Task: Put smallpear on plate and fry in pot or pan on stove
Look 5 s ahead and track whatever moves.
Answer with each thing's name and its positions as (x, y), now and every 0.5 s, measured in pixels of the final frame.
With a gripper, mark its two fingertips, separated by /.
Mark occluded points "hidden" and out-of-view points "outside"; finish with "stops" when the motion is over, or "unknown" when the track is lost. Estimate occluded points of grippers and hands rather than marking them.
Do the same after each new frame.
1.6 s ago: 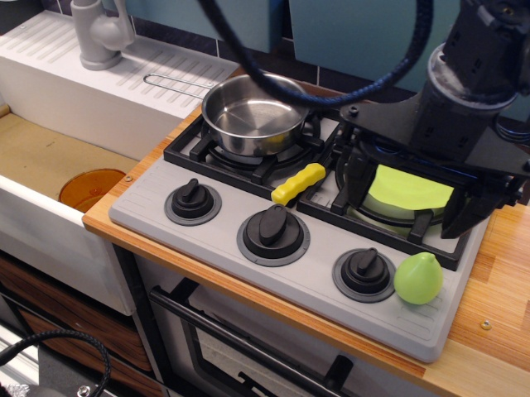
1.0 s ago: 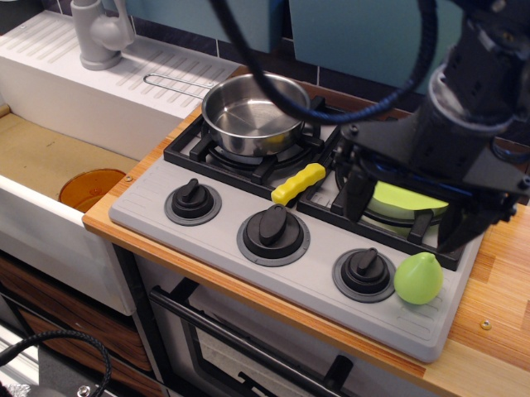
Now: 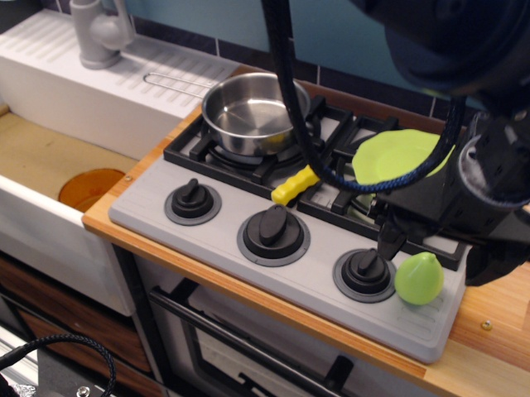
small green pear: (418, 279) (418, 279) (421, 277) (426, 274) (432, 243) (435, 178) (428, 147) (420, 140) (401, 141) (385, 144) (385, 142)
black gripper: (384, 260)/(472, 285) (377, 272)/(463, 296) (378, 279)/(458, 301) (390, 276)/(459, 297) (400, 246)/(461, 267) (404, 182)/(462, 202) (399, 152)/(452, 170) (389, 142)/(445, 160) (371, 133)/(440, 157) (364, 126)/(436, 151) (354, 112)/(426, 141)

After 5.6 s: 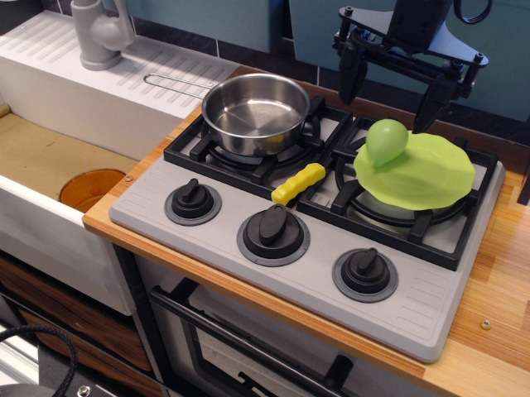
yellow crinkle fry: (298, 184) (298, 184) (298, 184) (298, 184) (298, 184) (298, 184) (298, 184) (298, 184) (307, 186) (306, 187) (304, 172)
black gripper: (346, 104)/(417, 133) (314, 119)/(379, 151) (285, 125)/(345, 159) (269, 142)/(329, 175) (262, 160)/(321, 190) (263, 171)/(320, 199) (260, 183)/(316, 209) (257, 188)/(314, 213) (287, 203)/(315, 214) (286, 202)/(311, 213) (283, 186)/(307, 196)

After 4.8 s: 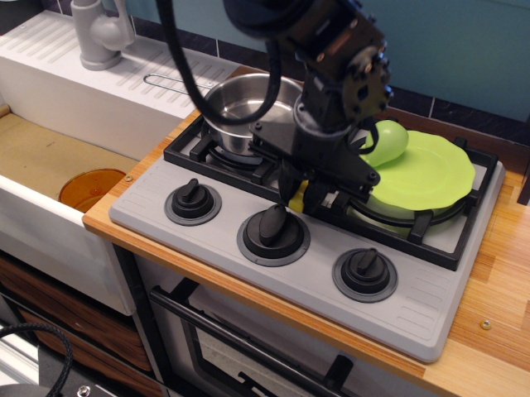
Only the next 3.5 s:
yellow crinkle fry: (305, 187) (303, 150) (287, 76) (279, 77) (271, 78) (264, 116) (248, 122) (250, 123)
black gripper: (285, 202)/(309, 213) (280, 162)/(304, 172) (260, 82)/(283, 91) (246, 78)/(277, 92) (232, 75)/(271, 92) (221, 71)/(277, 96) (238, 76)/(295, 105) (258, 98)/(320, 129)

